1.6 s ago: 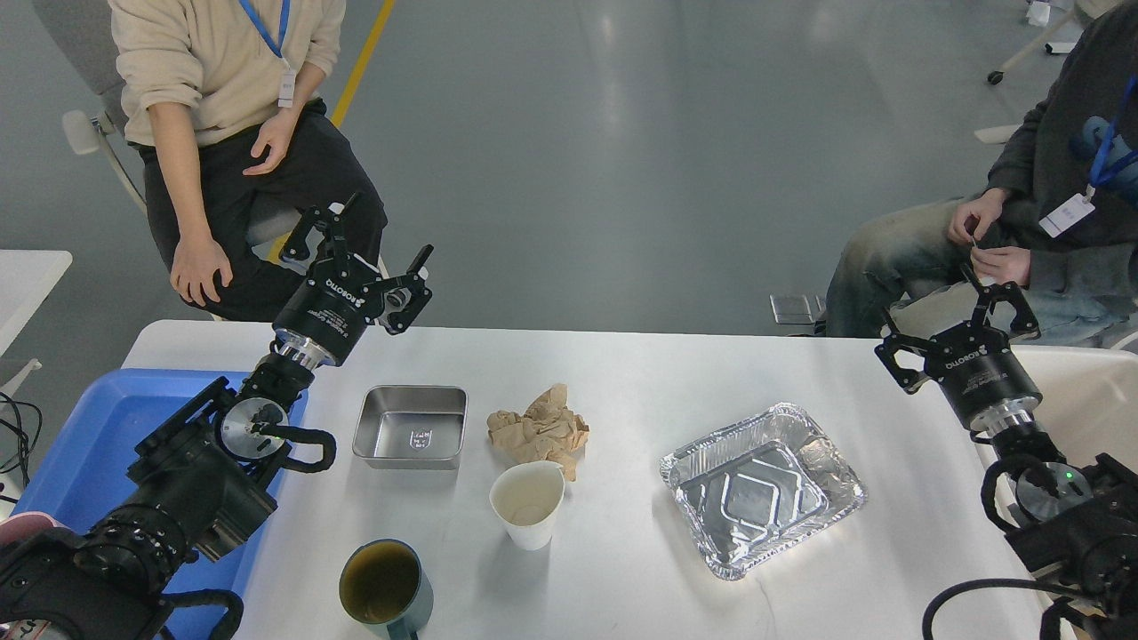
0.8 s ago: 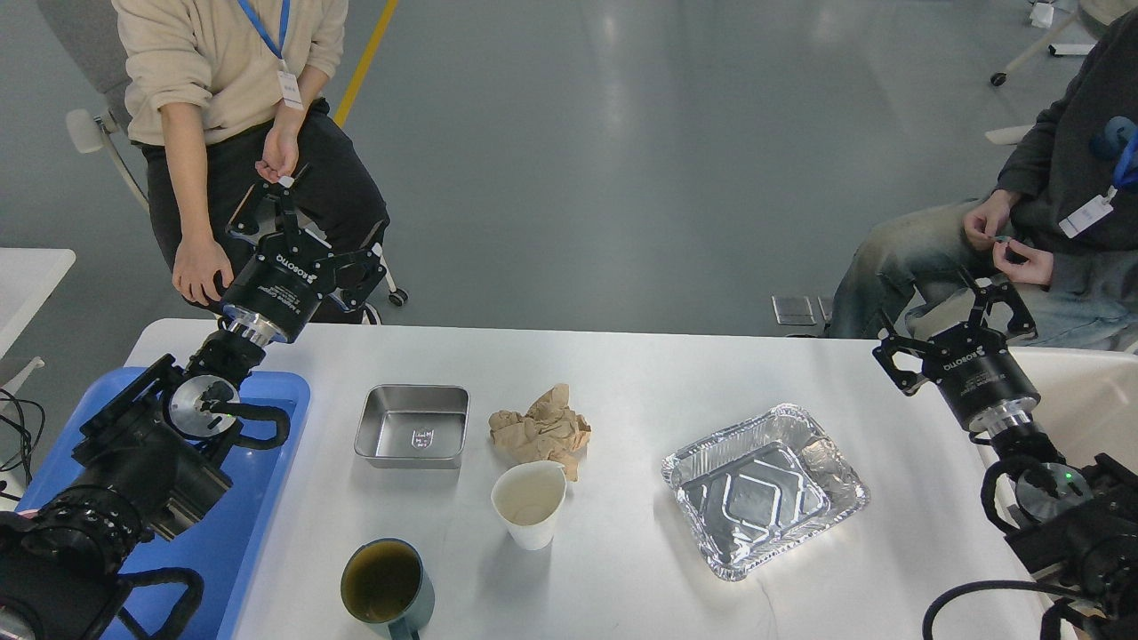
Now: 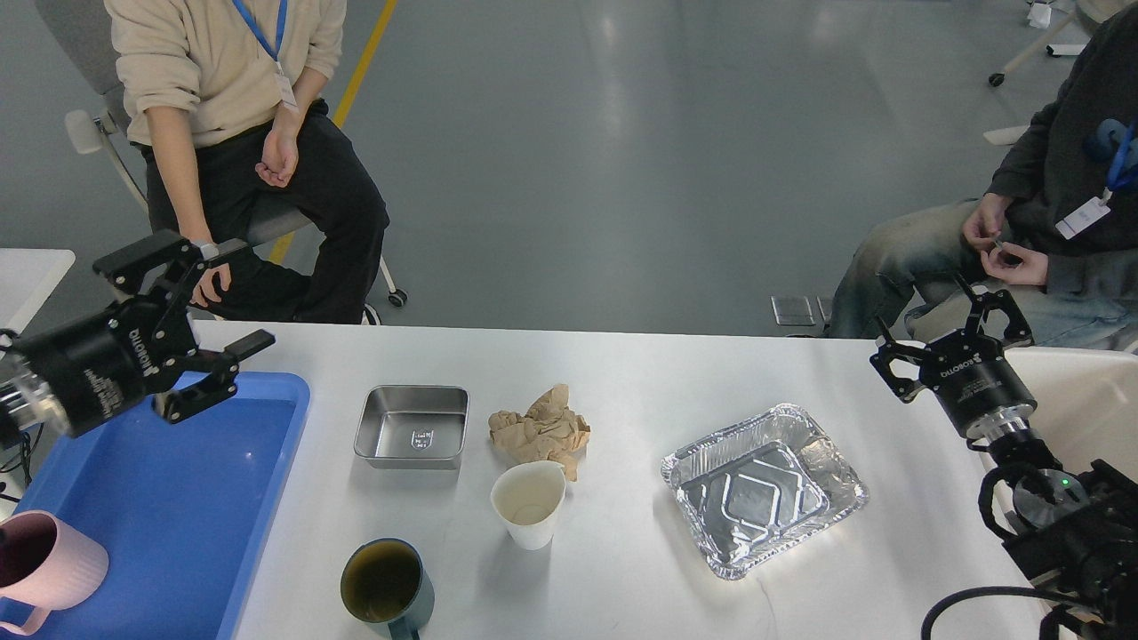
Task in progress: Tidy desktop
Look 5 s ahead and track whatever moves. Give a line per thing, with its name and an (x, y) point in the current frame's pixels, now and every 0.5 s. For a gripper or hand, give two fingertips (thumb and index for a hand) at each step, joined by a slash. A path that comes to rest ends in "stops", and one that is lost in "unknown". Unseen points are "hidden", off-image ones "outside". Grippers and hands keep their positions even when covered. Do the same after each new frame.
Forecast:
robot's left gripper: (250, 247)/(271, 328) (173, 285)/(159, 367) (161, 286)/(139, 367) (159, 279)/(135, 360) (176, 280)/(146, 354) (309, 294)/(267, 350) (500, 351)/(437, 377) (452, 490)/(380, 488) (379, 558)/(305, 551) (367, 563)/(301, 552) (380, 573)/(363, 568)

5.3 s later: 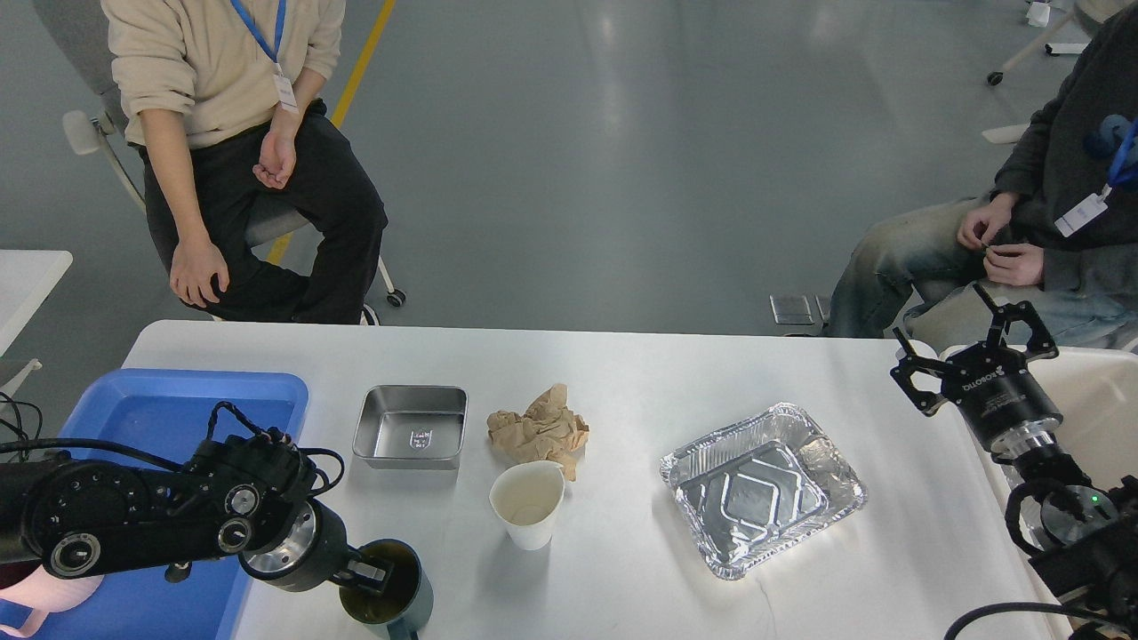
dark teal mug: (386, 588) (386, 535) (387, 438) (206, 375) (123, 524) (135, 575) (141, 579) (153, 570) (159, 574) stops
robot's left gripper: (366, 574)/(366, 574) (355, 576)/(355, 576) (396, 343)/(394, 342) (137, 355)/(136, 355) (85, 521)/(83, 521) (99, 573)/(97, 573) (112, 568)/(103, 569) (152, 557)/(75, 566) (159, 560)/(79, 571) stops

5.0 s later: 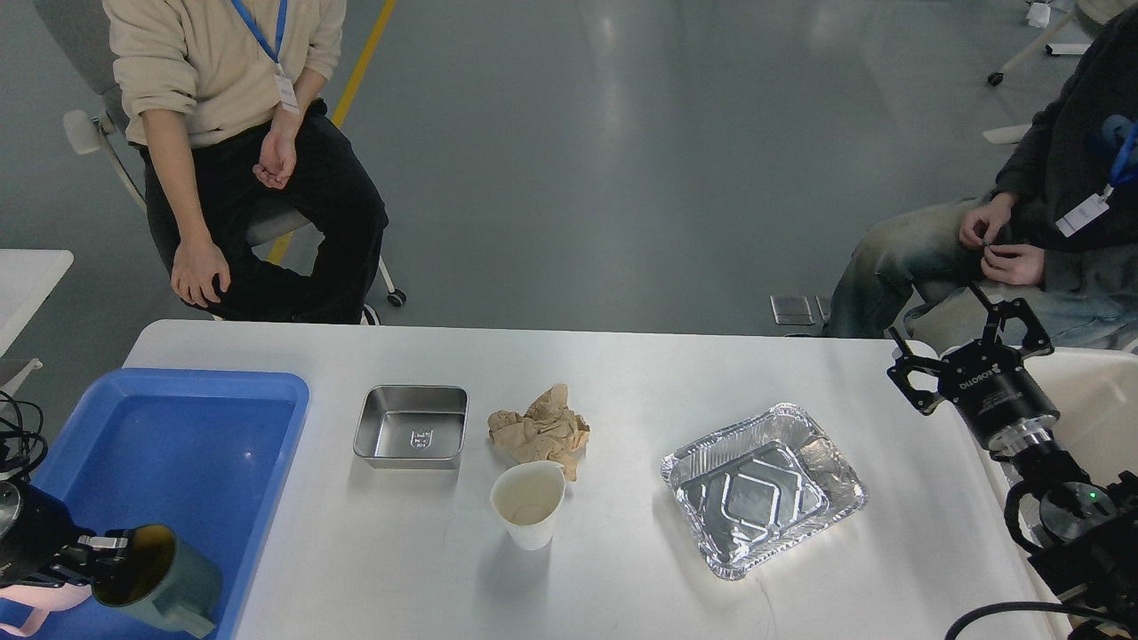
small stainless steel pan: (411, 427) (411, 427) (411, 427) (411, 427) (411, 427) (411, 427) (411, 427) (411, 427) (411, 427) (411, 427) (385, 404)
robot's left gripper: (158, 564)/(77, 576) (158, 562)/(77, 574) (158, 549)/(76, 562) (100, 233)/(26, 265) (232, 257)/(192, 305) (6, 359)/outside (55, 358)/outside (306, 374)/(249, 392) (354, 405)/(312, 413) (370, 424)/(354, 427) (356, 424)/(355, 424)

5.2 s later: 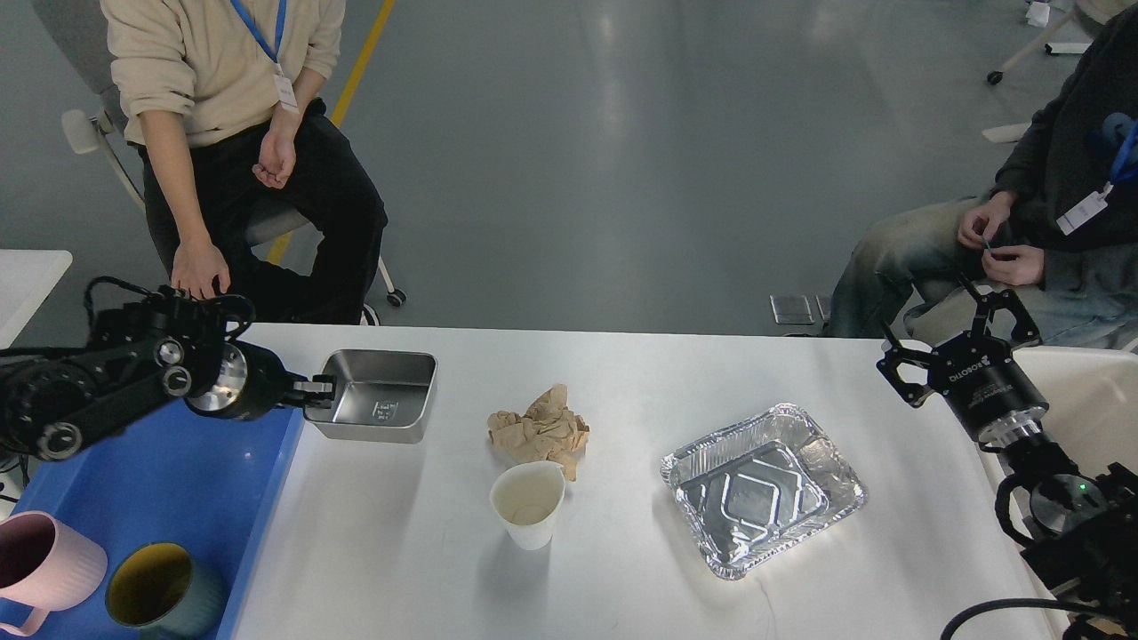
small stainless steel pan: (373, 395) (253, 202) (99, 314) (140, 392) (167, 431) (176, 443) stops
hand of person in beige sweater on the left: (228, 288)/(217, 302) (228, 288)/(217, 302) (229, 288)/(220, 302) (234, 297)/(225, 311) (234, 267)/(227, 286) (196, 196)/(191, 217) (137, 107)/(128, 121) outside outside outside outside
hand of person in beige sweater on the right: (256, 167)/(258, 178) outside (258, 167)/(261, 178) (258, 173)/(261, 184) (253, 196)/(261, 214) (266, 137)/(285, 150) (293, 5)/(329, 20) outside outside outside outside
robot's left gripper: (333, 398)/(332, 398) (198, 187)/(196, 187) (40, 332)/(37, 334) (89, 407)/(85, 409) (116, 445)/(108, 448) (145, 418)/(86, 443) (55, 119)/(31, 184) (271, 198)/(314, 261) (346, 245)/(385, 303) (381, 264)/(423, 320) (408, 271)/(450, 326)
robot's right gripper: (952, 268)/(881, 311) (939, 264)/(870, 308) (937, 264)/(868, 308) (932, 270)/(865, 315) (933, 274)/(866, 319) (933, 271)/(866, 316) (923, 268)/(857, 313) (941, 262)/(873, 307) (948, 260)/(879, 306) (1019, 323)/(1013, 400) outside

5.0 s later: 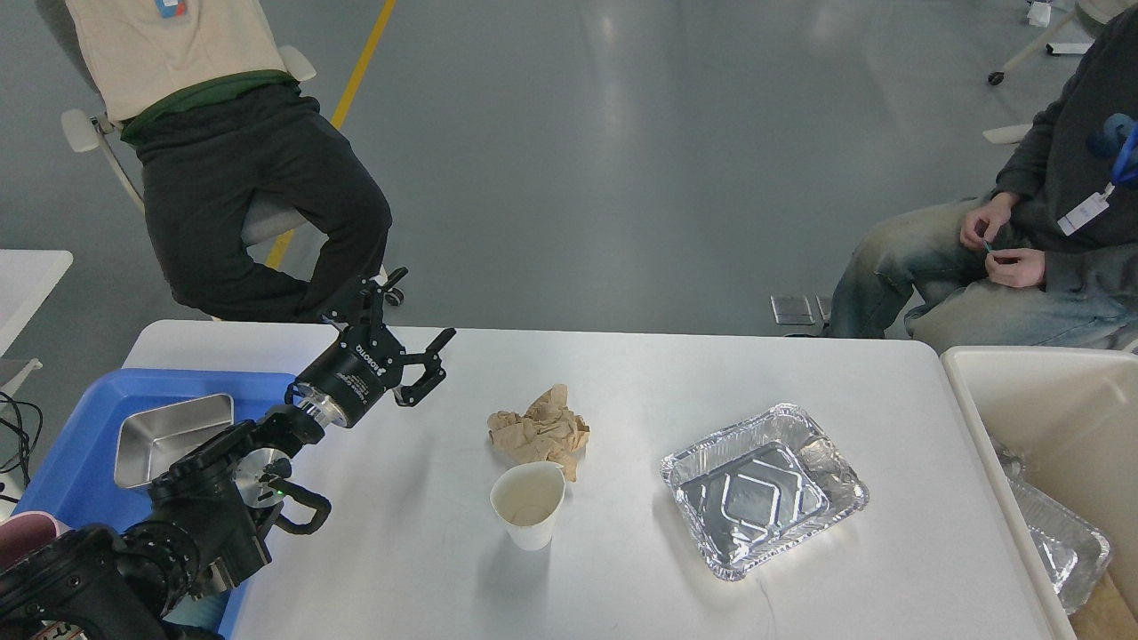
aluminium foil tray: (763, 489) (763, 489) (763, 489) (763, 489) (772, 485) (756, 492) (815, 459) (738, 378) (684, 368) (673, 376) (658, 383)
robot's left gripper: (408, 271)/(450, 326) (373, 302)/(416, 355) (349, 326)/(393, 377) (348, 331)/(393, 382) (343, 340)/(388, 390) (336, 340)/(381, 389) (312, 325)/(364, 371) (279, 316)/(337, 358) (245, 306)/(307, 348) (209, 255)/(256, 314) (175, 221)/(190, 305)
robot's right gripper: outside (953, 421)/(1023, 446) (836, 438)/(901, 436) (802, 438)/(849, 434) (818, 450)/(818, 450) (800, 458)/(800, 458) (873, 421)/(873, 421) (800, 364)/(800, 364) (738, 360)/(738, 360) (732, 368)/(732, 368) (713, 375)/(713, 375)

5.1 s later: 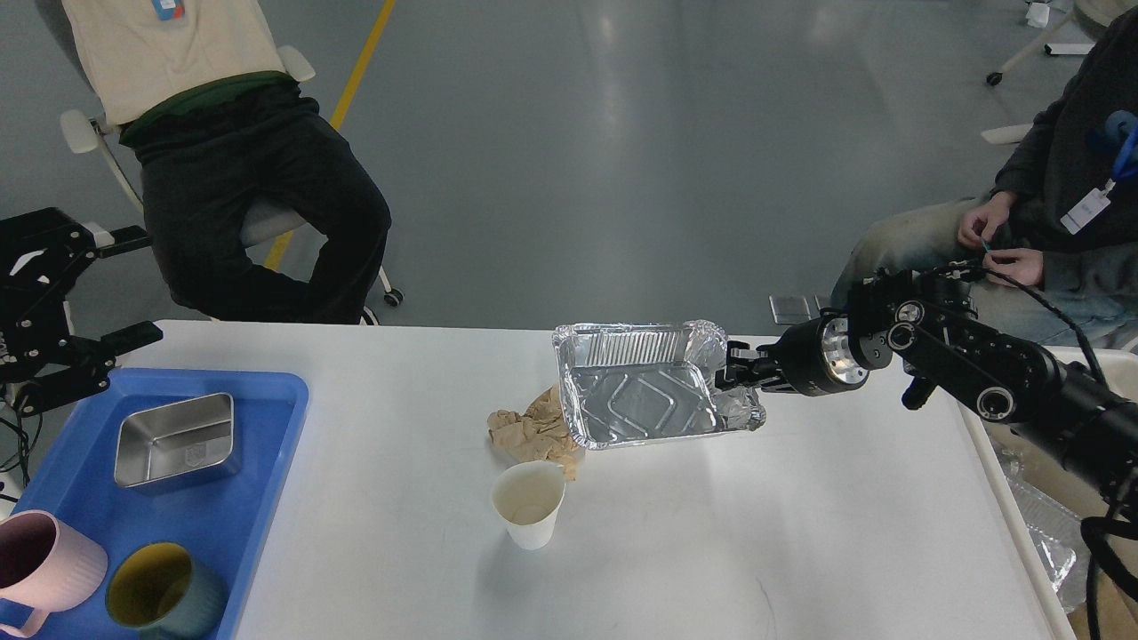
aluminium foil tray: (654, 384) (665, 382) (699, 380) (731, 379) (734, 377) (732, 377) (739, 377) (746, 379) (750, 382) stops
white paper cup: (528, 503) (528, 503) (528, 503) (528, 503) (528, 503) (528, 503) (528, 503) (527, 503) (521, 505) (512, 487) (597, 347)
hand of person in dark jacket on the left: (985, 238)/(980, 245) (985, 238)/(980, 245) (988, 238)/(982, 245) (989, 238)/(981, 245) (987, 236)/(980, 244) (988, 233)/(981, 240) (994, 217)/(988, 224) (1001, 200)/(994, 207) (1003, 204)/(996, 213) (1032, 197)/(1022, 204) (1049, 192)/(1038, 197)
hand of person in dark jacket on the right: (990, 252)/(983, 261) (990, 252)/(983, 261) (992, 252)/(985, 261) (992, 252)/(985, 261) (990, 252)/(983, 261) (992, 250)/(985, 258) (999, 234)/(989, 241) (1006, 212)/(992, 219) (1010, 213)/(1000, 222) (1027, 210)/(1018, 219) (1042, 203)/(1033, 212)
robot's left gripper: (150, 234)/(157, 321) (60, 252)/(50, 343) (67, 258)/(46, 343) (96, 275)/(65, 352) (266, 301)/(219, 354) (492, 421)/(426, 430) (534, 468)/(472, 464) (522, 489)/(475, 480) (494, 496)/(493, 496) (489, 486)/(489, 486) (596, 303)/(595, 303)
robot's right gripper: (711, 375)/(711, 375) (722, 375)/(722, 375) (773, 374)/(773, 374) (793, 375)/(793, 375) (792, 373)/(792, 373) (790, 374)/(790, 374) (802, 375)/(802, 375) (803, 378)/(803, 378) (808, 384)/(808, 384) stops

